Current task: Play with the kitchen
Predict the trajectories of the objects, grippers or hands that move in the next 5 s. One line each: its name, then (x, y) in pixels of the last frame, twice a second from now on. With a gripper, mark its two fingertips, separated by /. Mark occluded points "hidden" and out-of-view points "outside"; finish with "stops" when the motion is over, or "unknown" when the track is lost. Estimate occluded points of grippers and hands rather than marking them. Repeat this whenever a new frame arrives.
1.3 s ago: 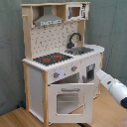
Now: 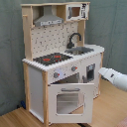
gripper: (104, 74)/(113, 81) (101, 72)/(111, 79) (99, 70)/(109, 76) (96, 68)/(106, 74) (92, 70)/(102, 76) (90, 73)/(100, 79) (87, 75)/(97, 81) (86, 76)/(95, 81) (84, 77)/(94, 82) (84, 78)/(94, 83) (84, 81)/(95, 85)

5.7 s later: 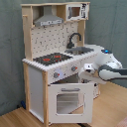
white oven door with window and gray handle: (71, 103) (71, 104) (72, 107) (70, 110) (69, 113) (66, 114) stops
gripper: (84, 82)/(94, 85) (82, 88)/(92, 91) (80, 95)/(90, 97) (74, 96)/(85, 98) (70, 99)/(80, 101) (73, 98)/(84, 100) (78, 95)/(88, 97) (84, 92)/(94, 94) (90, 89)/(100, 91) (95, 87)/(106, 88) (100, 85)/(110, 86)

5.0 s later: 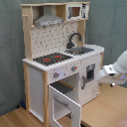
gripper: (100, 85)/(110, 86) (103, 83)/(114, 83) (106, 80)/(116, 80) (105, 76)/(115, 76) (103, 74)/(113, 72) (101, 73)/(111, 71) (99, 74)/(109, 71) (98, 77)/(108, 73) (98, 81)/(109, 76) (98, 85)/(107, 80) (96, 87)/(106, 83)

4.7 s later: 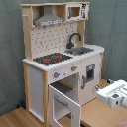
gripper: (97, 86)/(107, 81) (96, 87)/(105, 83) (94, 86)/(103, 83) (92, 84)/(100, 82) (92, 74)/(100, 76) (93, 65)/(101, 68) (94, 60)/(102, 63) (95, 54)/(104, 58) (99, 49)/(108, 53) (103, 45)/(112, 49) (107, 44)/(117, 49)

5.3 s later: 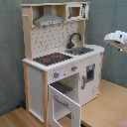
gripper: (107, 44)/(118, 50) (108, 42)/(118, 48) (105, 41)/(115, 47) (101, 40)/(111, 46) (97, 38)/(106, 44) (93, 37)/(101, 43) (89, 37)/(97, 42) (84, 40)/(93, 45) (82, 43)/(91, 47) (82, 43)/(92, 46) (83, 42)/(94, 45)

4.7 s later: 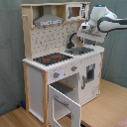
gripper: (83, 43)/(93, 45) (84, 42)/(94, 44) (86, 43)/(96, 44) (87, 44)/(97, 44) (88, 44)/(98, 44) (89, 46)/(98, 45) (89, 49)/(97, 47) (88, 48)/(96, 46) (84, 50)/(92, 48) (81, 52)/(88, 51) (83, 53)/(83, 53)

